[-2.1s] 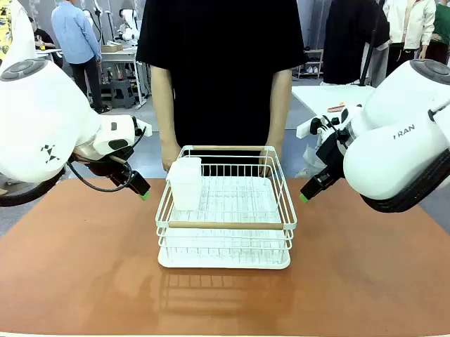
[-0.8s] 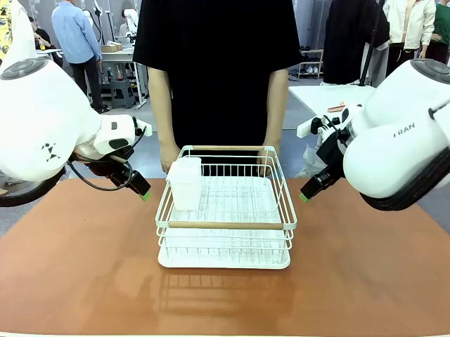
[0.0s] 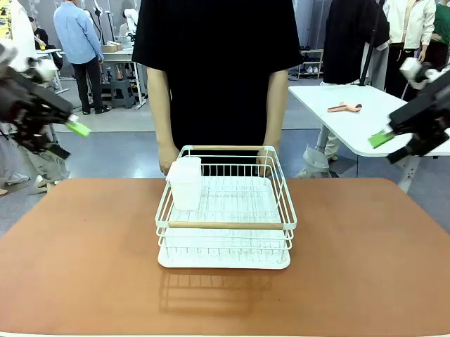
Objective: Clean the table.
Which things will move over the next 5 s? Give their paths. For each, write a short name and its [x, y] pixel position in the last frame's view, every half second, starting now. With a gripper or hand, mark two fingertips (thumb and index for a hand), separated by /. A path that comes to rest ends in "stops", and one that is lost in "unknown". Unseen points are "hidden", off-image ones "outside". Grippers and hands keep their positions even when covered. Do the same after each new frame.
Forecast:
pink-handled lint roller: [346, 107] [346, 107] [346, 107] [346, 107] [346, 107] [346, 107] [346, 107] [343, 99] [339, 94] [318, 99] [283, 105]
hand on the left: [174, 168]/[167, 176] [174, 168]/[168, 176] [174, 171]/[168, 178] [174, 173]/[168, 180] [174, 176]/[168, 183] outside [254, 161]/[250, 168] [304, 146]/[301, 152] [329, 118]/[328, 126] [324, 100]/[325, 108] [284, 104]/[285, 112]
hand on the right: [257, 171]/[261, 178] [258, 171]/[262, 178] [259, 166]/[263, 172] [260, 162]/[264, 167] [261, 157]/[266, 162] [288, 122]/[291, 127] [321, 104]/[327, 105] [339, 99]/[342, 101] [343, 87]/[345, 93] [323, 88]/[326, 96] [287, 93]/[286, 105]
robot's left gripper: [92, 141]/[74, 160] outside outside outside stops
robot's right gripper: [385, 162]/[368, 147] outside outside stops

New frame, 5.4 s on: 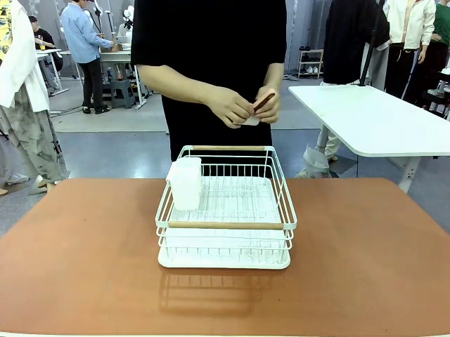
pink-handled lint roller: [255, 110] [252, 101] [289, 104] [380, 123] [381, 121] [378, 118] [373, 116] [369, 113] [375, 118] [380, 118] [382, 118]
hand on the left: [252, 107]/[253, 114] [246, 99]/[248, 105] [247, 106]/[250, 113] [206, 164]/[202, 176] [202, 160]/[197, 172] [197, 160]/[192, 171] [192, 161]/[186, 172] stops
hand on the right: [259, 98]/[255, 112] [258, 93]/[252, 102] [295, 97]/[292, 105] [388, 115]/[400, 117] [389, 113]/[401, 115] [385, 110]/[398, 112] [380, 106]/[393, 109] [374, 103]/[388, 107] [381, 108]/[393, 109] [385, 108]/[399, 110] [387, 108]/[400, 110]
robot's right gripper: outside outside outside outside outside outside outside [443, 121]/[424, 82] [429, 115]/[414, 76] [419, 116]/[405, 78] [404, 105]/[402, 100]

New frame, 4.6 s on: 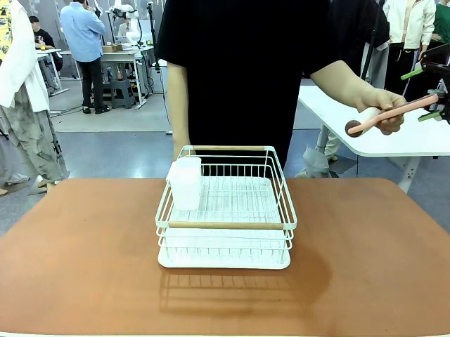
white wire dish rack: [226, 209] [226, 209] [226, 209] [226, 209] [226, 209] [226, 209] [226, 206] [226, 198] [222, 155] [221, 128] [221, 111]
pink-handled lint roller: [381, 118] [382, 118] [379, 117] [380, 118] [380, 118] [380, 118] [380, 118] [380, 118] [380, 118] [378, 132] [376, 150]
hand on the left: [188, 161]/[182, 172] [190, 161]/[184, 172] [191, 161]/[184, 172] [191, 161]/[184, 172] [189, 161]/[183, 172] [182, 159]/[177, 169] [175, 170]/[169, 180] [176, 161]/[170, 174] [174, 127]/[168, 140] [177, 107]/[172, 119] [183, 91]/[177, 103]
hand on the right: [386, 107]/[399, 110] [387, 108]/[400, 110] [385, 107]/[397, 109] [385, 106]/[396, 111] [305, 166]/[314, 173] [290, 176]/[297, 178] [279, 176]/[287, 184] [261, 168]/[275, 175] [253, 134]/[270, 142] [255, 114]/[271, 122] [258, 100]/[271, 107]
robot's right gripper: [418, 117]/[404, 79] [403, 103]/[403, 103] [405, 110]/[402, 101] [406, 111]/[402, 103] [405, 112]/[402, 103] [405, 112]/[402, 103] [405, 112]/[402, 103] [405, 112]/[402, 103] [405, 112]/[402, 103] [408, 112]/[403, 105] [396, 134]/[390, 131]

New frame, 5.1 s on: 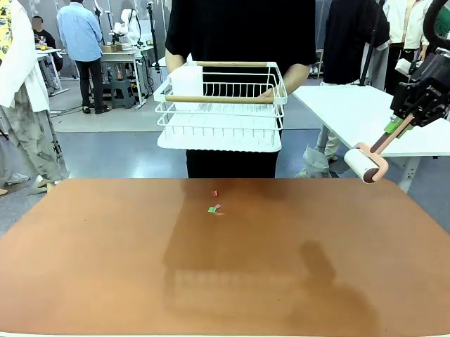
white wire dish rack: [221, 107] [214, 100] [207, 93] [214, 92] [225, 89] [220, 87] [216, 87] [214, 87] [213, 88] [213, 86] [212, 84]
pink-handled lint roller: [375, 153] [355, 162] [334, 170] [315, 183] [300, 195] [297, 197] [285, 198] [271, 199] [245, 199] [226, 200] [211, 201]
pink paper scrap: [217, 206] [217, 206] [217, 206] [217, 206] [217, 206] [217, 206] [217, 206] [217, 206] [217, 206] hidden [196, 195]
hand on the left: [184, 88]/[178, 100] [177, 86]/[171, 98] [170, 84]/[165, 96] [180, 82]/[174, 94] [193, 79]/[186, 91] [187, 78]/[181, 89] [183, 79]/[178, 90] stops
hand on the right: [259, 98]/[271, 105] [248, 93]/[261, 100] [238, 89]/[250, 96] [244, 87]/[254, 94] [251, 87]/[262, 92] [243, 85]/[254, 90] [239, 84]/[250, 90] stops
robot's right gripper: [395, 136]/[389, 132] [394, 135]/[388, 131] [359, 151]/[354, 146] [333, 172]/[329, 168] [315, 187]/[310, 183] [313, 188]/[309, 183] [312, 188]/[307, 184] [287, 191]/[283, 187] [263, 194]/[259, 190] [242, 196]/[239, 192] [227, 197]/[226, 194]

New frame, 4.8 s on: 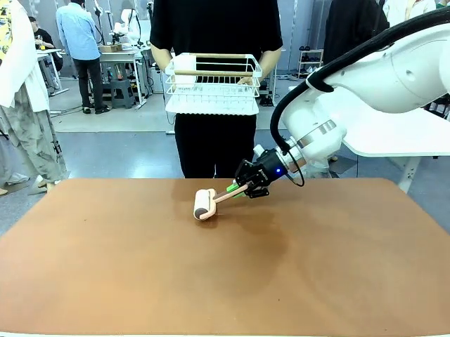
pink-handled lint roller: [214, 200] [206, 201] [209, 193] [230, 174] [268, 164] [297, 167] [294, 169] [292, 177] [292, 179] [288, 183] [275, 184]
green paper scrap: hidden hidden [193, 199] hidden hidden hidden hidden hidden hidden [280, 184] [264, 186]
robot's right gripper: [233, 197]/[229, 193] [221, 196]/[220, 196] [222, 196]/[219, 191] [248, 169]/[245, 163] [293, 162]/[290, 156] [319, 161]/[315, 156] [309, 162]/[305, 157] [309, 169]/[304, 165] [309, 169]/[305, 165] [305, 176]/[301, 172] [292, 175]/[290, 173]

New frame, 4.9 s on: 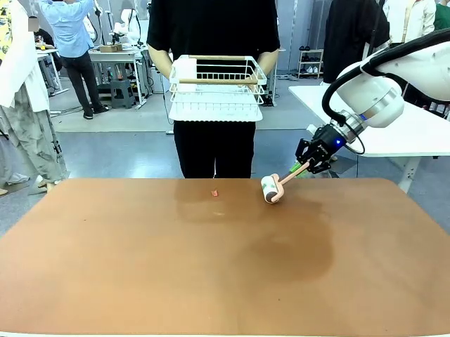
pink-handled lint roller: [280, 184] [255, 185] [233, 186] [214, 186] [201, 187] [208, 184] [224, 170] [251, 158] [289, 158] [330, 160] [354, 161]
red paper scrap: [214, 193] [214, 193] [214, 193] hidden [187, 183] [201, 181] [218, 168] [246, 156] [283, 157] [322, 161] [346, 162]
robot's right gripper: [294, 174]/[294, 174] [272, 177]/[270, 174] [250, 180]/[248, 177] [229, 182]/[227, 180] [214, 181]/[214, 181] [221, 179]/[219, 177] [241, 166]/[237, 161] [271, 151]/[267, 146] [320, 147]/[314, 143] [371, 141]/[363, 139] [373, 142]/[364, 140]

